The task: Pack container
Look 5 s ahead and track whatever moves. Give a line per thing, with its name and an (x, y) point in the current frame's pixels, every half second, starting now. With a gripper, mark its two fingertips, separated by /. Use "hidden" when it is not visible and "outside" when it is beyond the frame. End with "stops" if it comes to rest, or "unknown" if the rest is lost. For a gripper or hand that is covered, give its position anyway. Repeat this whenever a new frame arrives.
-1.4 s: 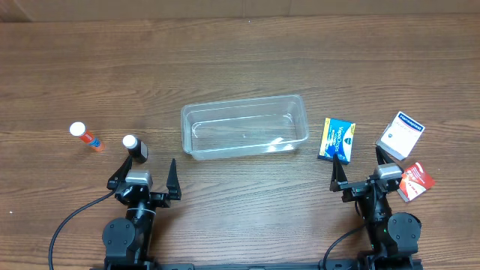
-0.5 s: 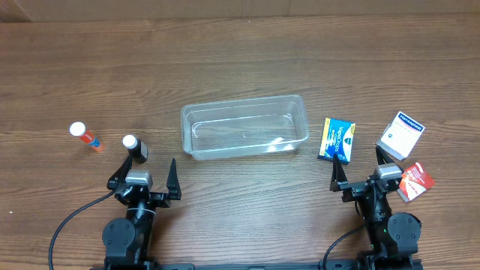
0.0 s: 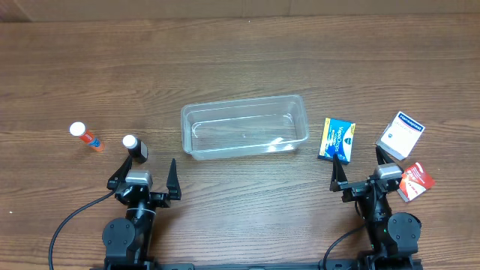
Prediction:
dark bottle with white cap: (136, 149) (136, 149) (136, 149) (136, 149) (136, 149) (136, 149) (136, 149) (138, 146) (173, 126) (200, 122) (198, 123)
robot's left gripper: (133, 158)/(174, 161) (133, 158)/(174, 161) (126, 160)/(169, 161) (98, 157)/(151, 151) (101, 137)/(144, 128) (122, 150)/(151, 144) (128, 145)/(141, 143) (128, 146)/(138, 144) (173, 102)/(184, 101) (197, 116)/(206, 115) (193, 116)/(203, 116)
robot's right gripper: (335, 155)/(377, 148) (335, 155)/(378, 148) (339, 152)/(379, 148) (338, 132)/(378, 138) (349, 132)/(390, 142) stops

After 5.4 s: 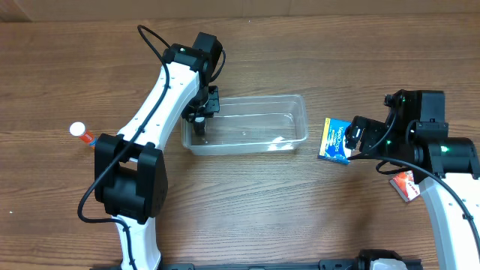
orange tube with white cap: (87, 137) hidden (87, 137) (87, 137) (90, 136) (134, 133) (194, 132) stops
robot's left gripper: (196, 118)/(205, 117) (181, 110)/(211, 108) (30, 142)/(75, 116) (68, 145)/(98, 127) (80, 138)/(87, 134) (132, 122)/(142, 119) (191, 127)/(200, 126) (192, 132)/(201, 132) (185, 136)/(209, 136) (117, 119)/(164, 108) (79, 125)/(126, 107)
robot's right gripper: (347, 133)/(387, 143) (347, 133)/(387, 143) (347, 133)/(387, 143) (347, 133)/(387, 143) (347, 133)/(387, 143) (347, 133)/(387, 143) (345, 133)/(385, 143) (345, 133)/(385, 143) (345, 133)/(385, 143) (348, 136)/(388, 147) (328, 114)/(366, 124)

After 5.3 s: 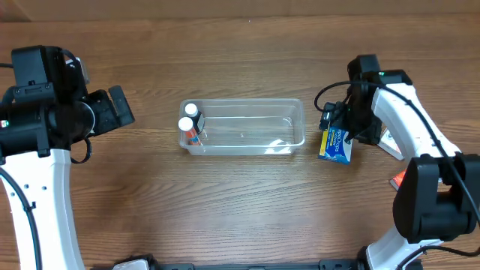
blue and yellow VapoDrops box: (337, 140) (337, 140) (338, 141) (340, 143) (308, 120) (286, 110) (284, 120) (281, 127) (276, 132) stops
robot's right gripper: (323, 130)/(359, 140) (320, 137)/(354, 146) (321, 140)/(353, 147) (324, 141)/(350, 147) (315, 94)/(347, 96) (270, 118)/(296, 119) (269, 121)/(294, 122) (267, 123)/(299, 124) (403, 68)/(449, 93) (396, 122)/(430, 145) (388, 131)/(421, 152)

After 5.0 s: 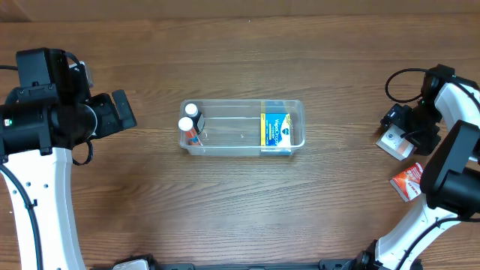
white Hansaplast box: (401, 136) (400, 136) (398, 135) (387, 132) (332, 118) (292, 112) (274, 119) (257, 126) (246, 131) stops
robot's right gripper: (388, 131)/(421, 152) (386, 131)/(414, 149) (388, 133)/(411, 148) (389, 134)/(407, 147) (371, 109)/(394, 119) (258, 117)/(280, 114) (238, 122)/(258, 121) (236, 132)/(257, 130) (245, 132)/(248, 132) (248, 139)/(248, 139) (247, 97)/(267, 96)

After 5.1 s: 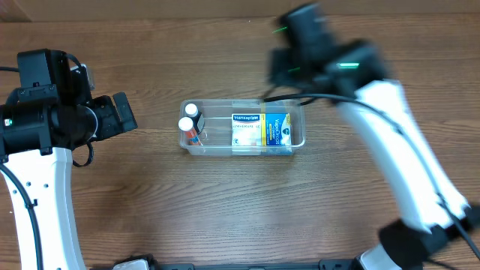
small red and white box: hidden hidden hidden (413, 181) (351, 154) (289, 127) (227, 99) (224, 123) (216, 131) (215, 134) (216, 135)
robot's left gripper: (85, 132)/(132, 115) (85, 132)/(132, 116) (85, 132)/(132, 116) (85, 132)/(132, 115) (86, 133)/(132, 116) (85, 133)/(132, 116) (86, 133)/(132, 116) (86, 133)/(132, 116) (86, 133)/(132, 116) (87, 133)/(133, 118) (115, 104)/(159, 97)
robot's right gripper: (278, 67)/(310, 73) (446, 116)/(478, 154) (412, 169)/(437, 203) (403, 173)/(428, 204) (405, 176)/(422, 197) (341, 111)/(366, 119) (224, 104)/(245, 102) (217, 125)/(236, 125) (205, 129)/(231, 129) (229, 103)/(261, 103) (368, 69)/(408, 89)

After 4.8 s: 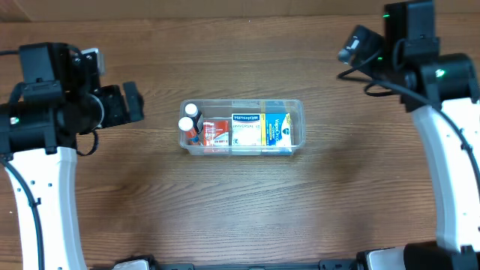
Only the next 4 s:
robot's left gripper: (96, 110)/(142, 100) (117, 114)/(163, 109) (108, 195)/(156, 189) (109, 203)/(157, 196) (110, 203)/(157, 197) (110, 203)/(157, 197) (109, 203)/(157, 196) (124, 157)/(166, 156) (127, 160)/(168, 159)
robot's right gripper: (355, 45)/(396, 66) (366, 94)/(408, 113) (365, 151)/(405, 170) (359, 142)/(400, 157) (335, 154)/(378, 146) (332, 157)/(374, 148) stops

